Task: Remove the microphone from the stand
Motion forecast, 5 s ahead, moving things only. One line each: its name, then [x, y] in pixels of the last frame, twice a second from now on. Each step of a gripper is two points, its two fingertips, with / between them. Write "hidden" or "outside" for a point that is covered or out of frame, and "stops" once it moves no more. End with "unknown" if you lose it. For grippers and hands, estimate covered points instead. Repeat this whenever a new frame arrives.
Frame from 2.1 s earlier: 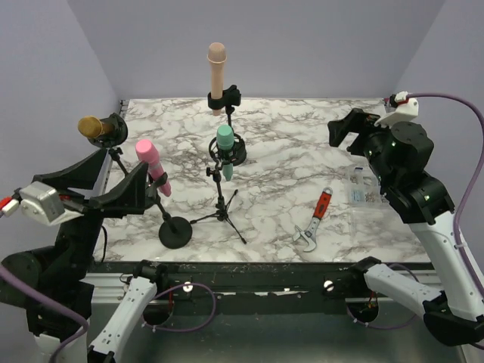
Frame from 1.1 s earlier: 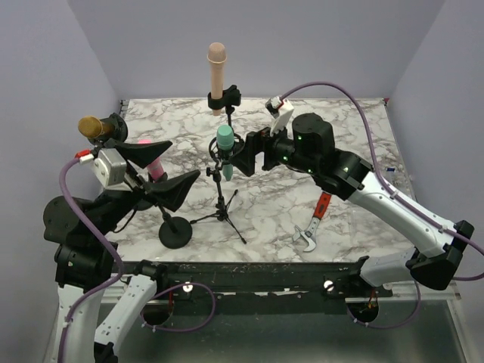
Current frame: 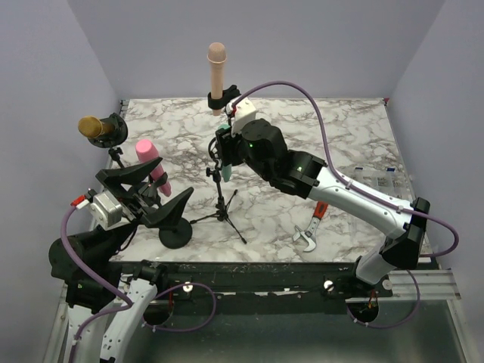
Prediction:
green microphone: [226, 151] [223, 136] [233, 109] [274, 92] hidden hidden [320, 111] hidden hidden hidden hidden
robot's left gripper: [163, 158]/[192, 186] [164, 158]/[192, 186] [164, 158]/[192, 186] [165, 158]/[193, 186] [166, 158]/[194, 186] [168, 157]/[195, 185] [168, 156]/[196, 184] [168, 152]/[196, 178] [172, 148]/[199, 171] [173, 147]/[200, 170] [176, 145]/[203, 165]
robot's right gripper: [216, 145]/[231, 137] [214, 131]/[228, 123] [228, 101]/[244, 94] [271, 87]/[290, 83] [312, 88]/[329, 88] [321, 96]/[335, 94] [305, 114]/[313, 107] [292, 119]/[300, 113] [289, 121]/[297, 114] stops

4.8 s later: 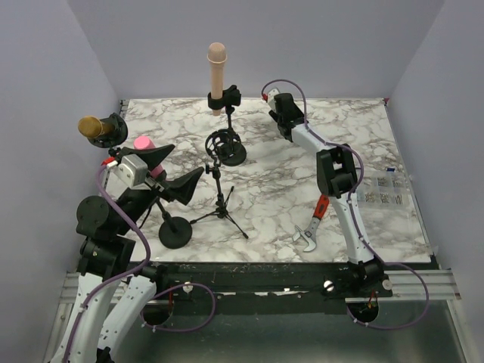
black tripod stand with shock mount: [221, 188] [221, 188] [221, 188] [221, 188] [221, 188] [221, 188] [221, 188] [221, 186] [216, 176] [221, 172] [233, 164]
robot's left gripper: [176, 145]/[203, 166] [176, 144]/[203, 165] [175, 145]/[202, 165] [174, 146]/[201, 167] [181, 149]/[206, 171] [187, 149]/[211, 172] [188, 151]/[212, 174] stops
robot's right gripper: [289, 121]/[298, 114] [288, 121]/[302, 111] [284, 124]/[303, 113] [282, 124]/[306, 126] [231, 195]/[243, 193] [219, 199]/[223, 206] [216, 199]/[217, 205] [216, 201]/[216, 202] [214, 194]/[216, 196] [221, 191]/[224, 191] [236, 180]/[240, 180]

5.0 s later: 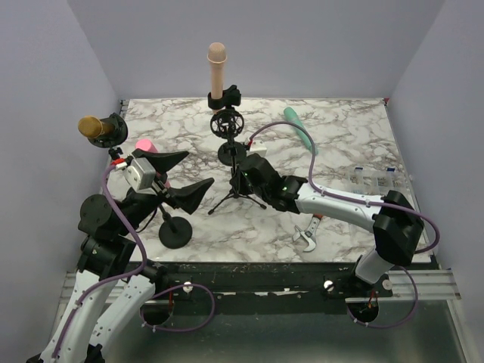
black tripod stand with shock mount: [233, 164] [238, 166] [239, 178] [239, 179] [239, 179] [239, 179] [238, 179] [235, 191] [237, 207] [238, 212] [238, 213]
robot's right gripper: [236, 181]/[240, 180] [238, 188]/[254, 184] [237, 206]/[257, 201] [248, 194]/[264, 190] [256, 203]/[270, 195] [248, 209]/[259, 199] [249, 206]/[255, 201] [250, 225]/[250, 224] [251, 243]/[251, 242] [251, 244]/[261, 235] [253, 197]/[277, 185]

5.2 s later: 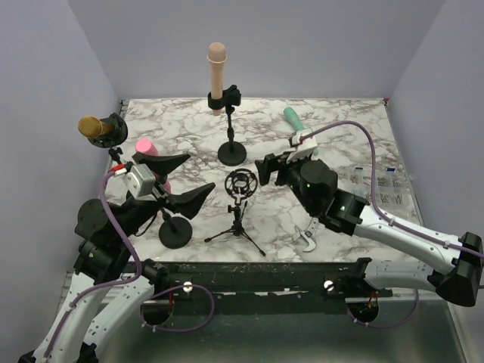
peach microphone: [217, 78] [217, 78] [217, 78] hidden hidden [213, 96] [209, 110] [208, 115] [207, 114] [192, 107] [158, 102]
black round-base stand with clip: [229, 127] [229, 127] [229, 127] [229, 127] [230, 130] [226, 142] [216, 162] [216, 164] stops
robot's left gripper: [192, 155]/[214, 182] [195, 101]/[224, 117] [198, 68]/[231, 70] [206, 63]/[230, 64] [213, 70]/[226, 72] [211, 88]/[223, 93] [209, 94]/[220, 99] [209, 101]/[220, 107] [210, 101]/[221, 107] [196, 93]/[208, 99] [154, 85]/[170, 91]
robot's right gripper: [257, 160]/[283, 152] [261, 163]/[286, 156] [277, 167]/[303, 161] [284, 170]/[310, 164] [259, 167]/[284, 158] [236, 144]/[259, 132] [222, 141]/[242, 126] [220, 150]/[232, 129] [217, 142]/[219, 136] stops

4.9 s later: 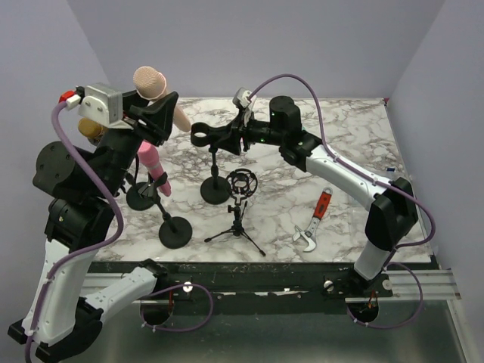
peach microphone: [161, 98] [149, 113] [154, 119] [154, 120] [164, 120] [183, 122] [207, 129] [209, 134] [224, 107] [267, 119] [283, 141]
black round-base stand with clip: [213, 164] [211, 166] [212, 169] [213, 175] stops
robot's left gripper: [160, 84]/[175, 90] [144, 99]/[159, 105] [151, 107]/[165, 112] [151, 108]/[165, 113] [161, 107]/[175, 112] [178, 108]/[190, 111] [206, 114]/[215, 118] [207, 115]/[215, 119] [190, 110]/[213, 123] [187, 108]/[210, 122] [193, 107]/[217, 119]
robot's right gripper: [216, 142]/[221, 132] [210, 148]/[215, 136] [212, 156]/[219, 143] [214, 166]/[220, 153] [209, 168]/[223, 148] [212, 163]/[218, 137] [205, 160]/[203, 145] [208, 156]/[205, 149] [217, 122]/[224, 117] [266, 130]/[275, 127] [283, 153]/[290, 150]

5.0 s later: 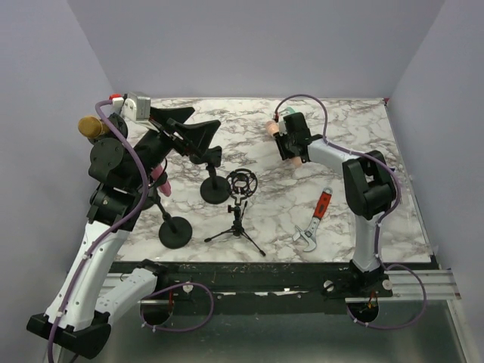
robot's left gripper: [193, 107]/[217, 119] [195, 108]/[218, 119] [195, 108]/[218, 119] [201, 109]/[223, 122] [205, 109]/[227, 123] [210, 113]/[232, 135] [197, 141]/[216, 169] [129, 188]/[159, 204] [129, 202]/[159, 202] [127, 199]/[157, 197] [137, 189]/[165, 188]
robot's right gripper: [283, 153]/[291, 150] [284, 143]/[291, 140] [282, 144]/[294, 139] [280, 144]/[296, 137] [281, 123]/[301, 122] [275, 129]/[289, 132] [283, 126]/[291, 126] [201, 152]/[213, 137] [141, 174]/[164, 151] [146, 160]/[157, 151] [146, 161]/[157, 151]

